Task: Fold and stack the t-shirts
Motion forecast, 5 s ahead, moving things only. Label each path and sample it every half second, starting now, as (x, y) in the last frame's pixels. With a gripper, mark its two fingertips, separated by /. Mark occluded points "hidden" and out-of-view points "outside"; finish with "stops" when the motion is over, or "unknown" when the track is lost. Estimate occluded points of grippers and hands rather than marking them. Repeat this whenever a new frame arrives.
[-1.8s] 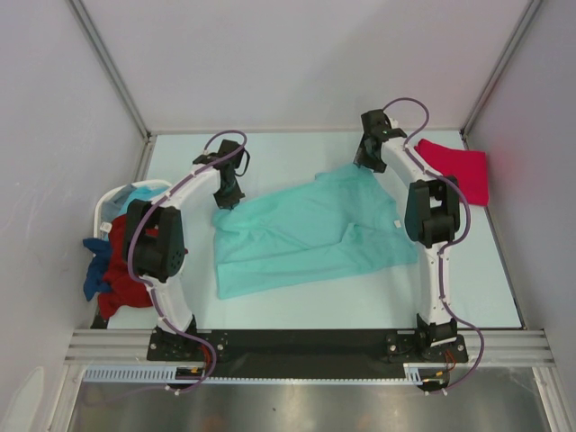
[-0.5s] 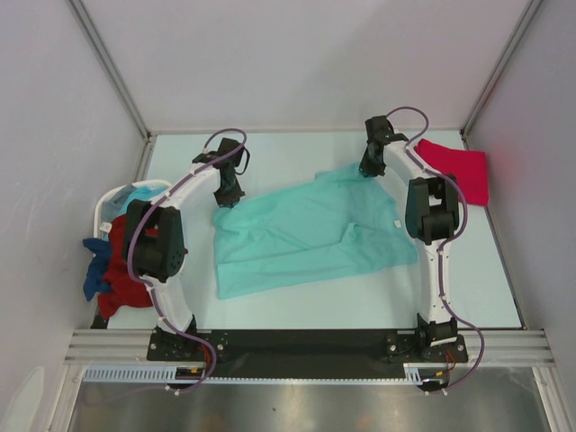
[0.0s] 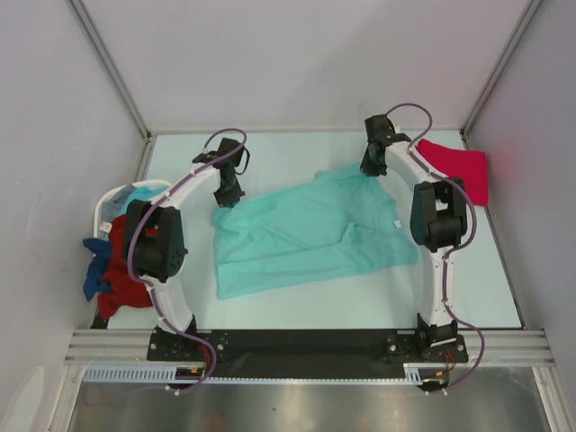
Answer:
teal t-shirt: (315, 232) (314, 232) (312, 234) (313, 241) (313, 245) (314, 251) (314, 249) (313, 240) (312, 224) (309, 214) (307, 207)
robot's left gripper: (231, 206)/(231, 206) (231, 204)/(231, 204) (228, 204)/(228, 204) (230, 215)/(230, 215) (234, 224)/(234, 224) (232, 242)/(232, 242) (236, 230)/(236, 230) (239, 196)/(239, 196) (239, 174)/(239, 174) (235, 162)/(235, 162) (233, 162)/(233, 162)
robot's right gripper: (369, 174)/(369, 174) (373, 171)/(373, 171) (378, 175)/(378, 175) (377, 191)/(377, 191) (381, 198)/(381, 198) (383, 220)/(383, 220) (385, 205)/(385, 205) (376, 172)/(376, 172) (371, 158)/(371, 158) (374, 153)/(374, 153) (376, 156)/(376, 156)

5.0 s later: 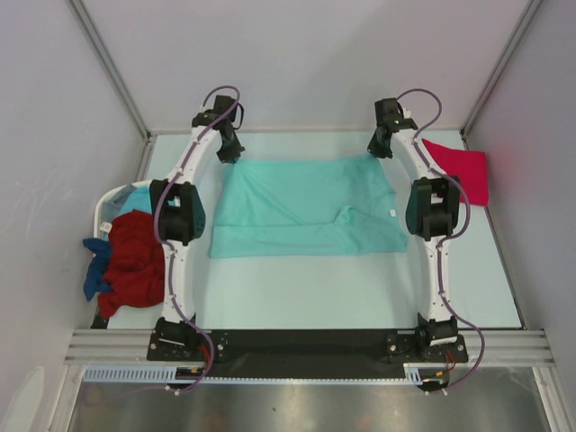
teal t-shirt: (307, 207) (304, 204) (305, 215) (305, 219) stops
robot's left gripper: (234, 162)/(234, 162) (227, 158)/(227, 158) (227, 184)/(227, 184) (226, 194)/(226, 194) (225, 206)/(225, 206) (226, 216)/(226, 216) (225, 218)/(228, 217) (227, 166)/(237, 162) (235, 186)/(239, 185) (236, 197)/(241, 195) (238, 206)/(244, 204)
robot's right gripper: (376, 156)/(376, 156) (380, 152)/(380, 152) (380, 172)/(380, 172) (383, 181)/(383, 181) (382, 193)/(382, 193) (379, 204)/(379, 204) (377, 210)/(382, 212) (365, 151)/(368, 152) (363, 186)/(365, 186) (368, 199)/(370, 200) (369, 209)/(371, 209)

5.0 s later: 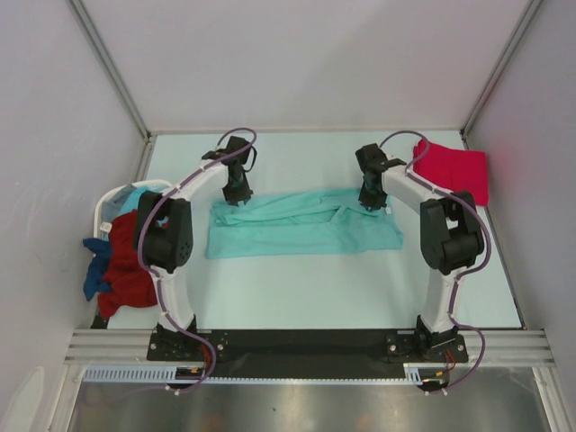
robot's left gripper: (239, 204)/(244, 203) (237, 216)/(242, 215) (234, 207)/(239, 205) (236, 208)/(241, 207) (236, 209)/(241, 208) (236, 209)/(241, 208) (237, 210)/(242, 208) (238, 213)/(243, 212) (237, 215)/(242, 214) stops
robot's right gripper: (369, 208)/(371, 208) (373, 220)/(375, 221) (344, 174)/(347, 175) (367, 186)/(373, 188) (366, 191)/(375, 194) (372, 200)/(372, 200) (370, 190)/(370, 190) (371, 204)/(371, 204) (367, 226)/(367, 226) (365, 238)/(375, 240) (355, 188)/(366, 191)

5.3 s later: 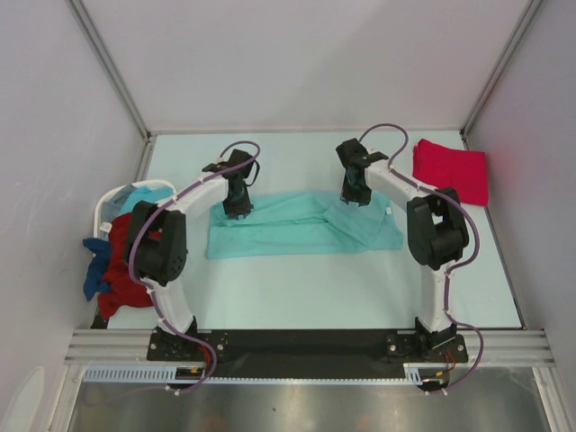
robot's right gripper: (349, 202)/(359, 204) (339, 207)/(348, 207) (337, 226)/(342, 226) (330, 219)/(336, 219) (325, 236)/(331, 236) (322, 244)/(328, 244) (323, 205)/(328, 205) (327, 223)/(333, 223) (322, 241)/(327, 241) (327, 212)/(332, 212) (351, 206)/(356, 207)

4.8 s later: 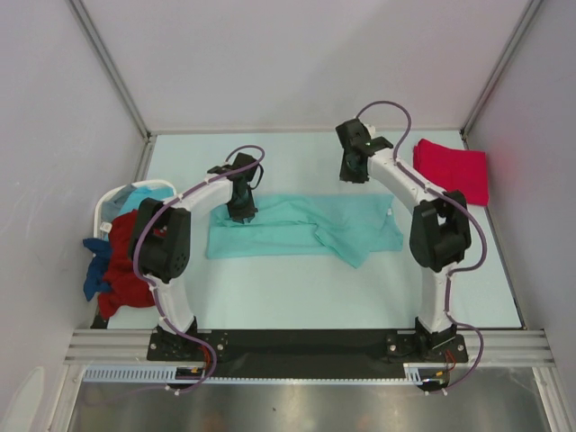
robot's left gripper: (244, 222)/(248, 221) (246, 221)/(250, 220) (246, 222)/(250, 221) (244, 221)/(247, 221) (219, 217)/(223, 216) (228, 198)/(233, 196) (225, 214)/(231, 212) (221, 221)/(225, 220) (211, 238)/(215, 236) (214, 201)/(218, 199) (219, 217)/(222, 216)
robot's right gripper: (347, 181)/(352, 181) (354, 207)/(358, 208) (351, 200)/(355, 201) stops

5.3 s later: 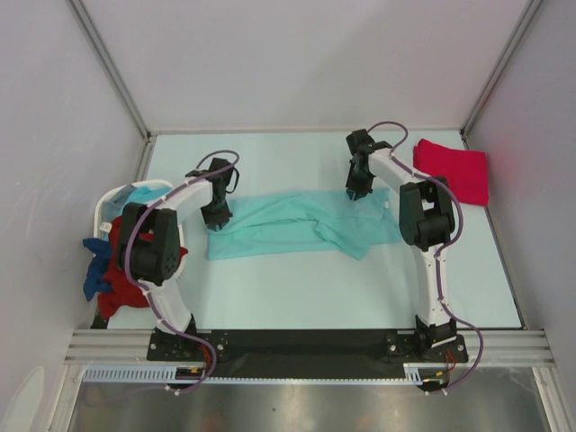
robot's left gripper: (215, 229)/(219, 228) (214, 237)/(217, 236) (212, 193)/(218, 190) (228, 224)/(234, 222) (230, 224)/(237, 222) (241, 230)/(248, 228) stops
robot's right gripper: (353, 198)/(356, 199) (354, 198)/(356, 198) (360, 180)/(364, 181) (364, 219)/(371, 221) (353, 220)/(362, 222) (344, 229)/(353, 231) (347, 228)/(355, 229) (351, 229)/(354, 229) (343, 227)/(355, 229) (346, 211)/(358, 213) (349, 220)/(360, 223)

